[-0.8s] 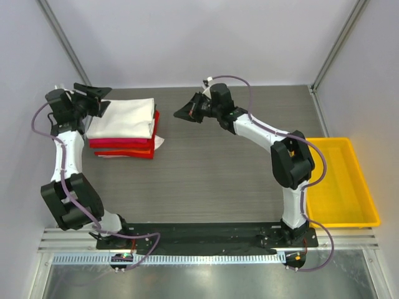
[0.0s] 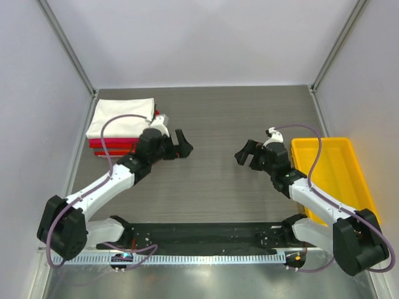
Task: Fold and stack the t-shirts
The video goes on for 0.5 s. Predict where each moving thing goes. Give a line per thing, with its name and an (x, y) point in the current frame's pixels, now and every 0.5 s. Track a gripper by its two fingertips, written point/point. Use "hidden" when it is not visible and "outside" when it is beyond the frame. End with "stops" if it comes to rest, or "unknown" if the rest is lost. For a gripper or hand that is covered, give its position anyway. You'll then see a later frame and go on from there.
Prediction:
robot's left gripper: (174, 148)/(192, 146) (164, 161)/(183, 164)
robot's right gripper: (236, 155)/(253, 158) (248, 160)/(266, 162)

